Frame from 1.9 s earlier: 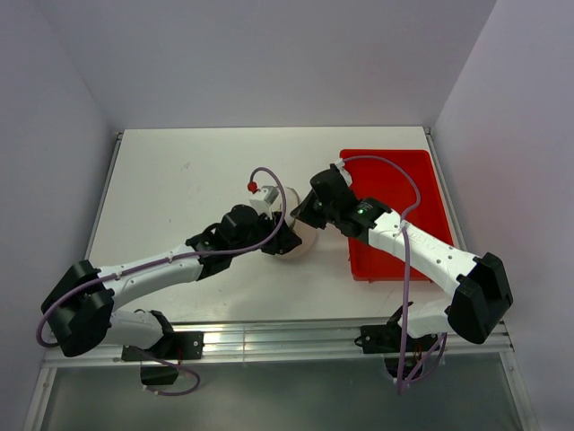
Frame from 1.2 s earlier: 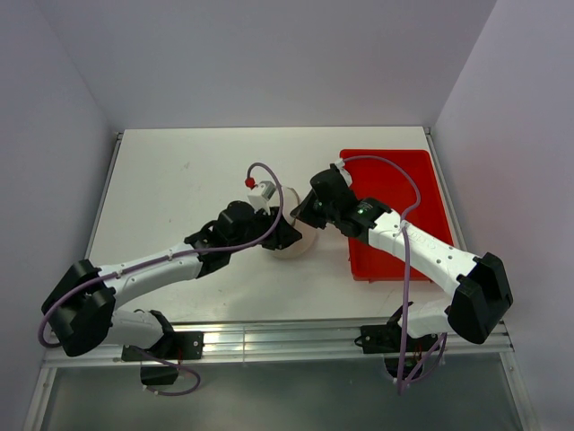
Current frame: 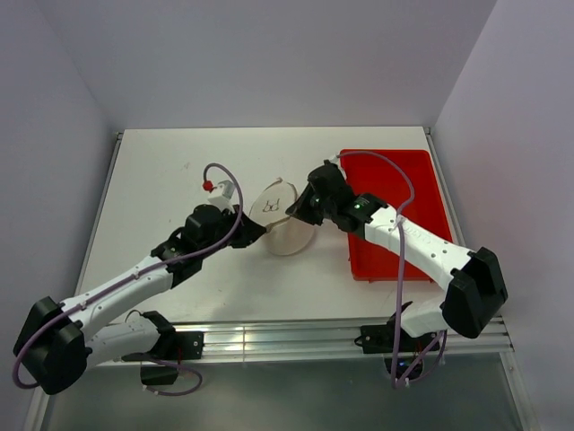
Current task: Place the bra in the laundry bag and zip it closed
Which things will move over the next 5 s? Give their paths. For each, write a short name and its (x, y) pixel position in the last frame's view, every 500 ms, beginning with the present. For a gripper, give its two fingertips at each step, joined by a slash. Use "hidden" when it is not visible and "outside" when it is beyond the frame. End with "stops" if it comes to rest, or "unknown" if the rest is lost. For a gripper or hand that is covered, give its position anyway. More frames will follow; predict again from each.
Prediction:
round white mesh laundry bag: (282, 219) (284, 214) (286, 209) (287, 210) (287, 210) (281, 210) (260, 204) (255, 212) (261, 210) (266, 215) (267, 217)
robot's left gripper: (263, 228)/(263, 228) (243, 236)/(243, 236) (274, 242)/(285, 243) (286, 229)/(297, 230) (292, 229)/(293, 229) (279, 225)/(279, 225) (247, 226)/(247, 226) (255, 234)/(255, 234) (266, 236)/(266, 236) (278, 239)/(278, 239) (280, 242)/(280, 242)
robot's right gripper: (290, 211)/(290, 211) (294, 199)/(294, 199) (292, 201)/(292, 201) (292, 202)/(292, 202) (293, 203)/(293, 203) (290, 199)/(290, 199) (276, 184)/(276, 184) (265, 173)/(278, 177) (290, 204)/(303, 210) (274, 229)/(284, 236) (276, 227)/(279, 229)

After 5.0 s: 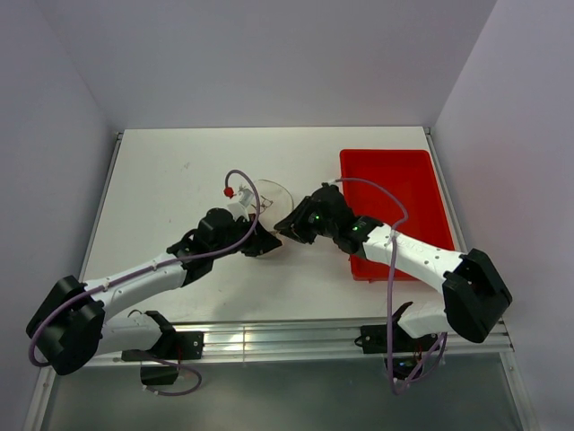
round white mesh laundry bag: (267, 217) (263, 218) (244, 205) (243, 235) (249, 237) (251, 237) (250, 234) (254, 228) (260, 220) (262, 217) (264, 212)
robot's left gripper: (280, 242)/(280, 242) (258, 243)/(258, 243) (236, 232)/(236, 232) (262, 244)/(262, 244) (269, 239)/(269, 239) (270, 239)/(270, 239) (268, 243)/(268, 243) (253, 246)/(253, 246) (239, 242)/(239, 242) (238, 238)/(238, 238) (235, 231)/(235, 231)
robot's right gripper: (276, 226)/(279, 230) (282, 226)/(282, 226) (264, 188)/(266, 188) (267, 183)/(278, 186) (273, 226)/(282, 232) (262, 223)/(270, 232) (263, 229)/(263, 229) (268, 218)/(268, 218) (270, 209)/(270, 209) stops

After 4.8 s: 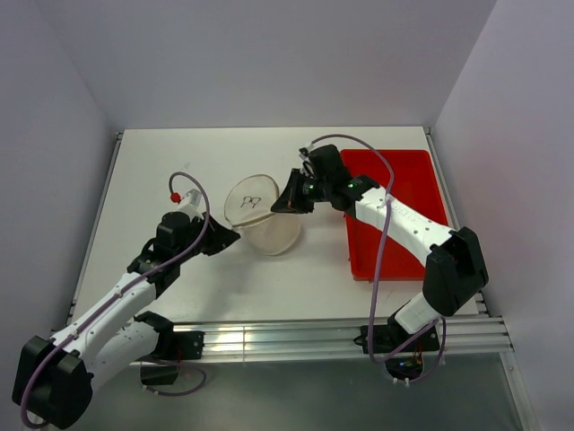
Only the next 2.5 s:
round white mesh laundry bag: (263, 215) (267, 207) (282, 186) (265, 185) (253, 192) (253, 193)
robot's left gripper: (237, 234)/(237, 234) (234, 226)/(234, 226) (209, 230)/(225, 221) (200, 218)/(217, 210) (203, 218)/(219, 210) (201, 206)/(218, 202)
robot's right gripper: (274, 209)/(274, 209) (277, 206)/(277, 206) (279, 171)/(279, 171) (255, 147)/(255, 147) (271, 203)/(292, 214) (317, 177)/(341, 184)

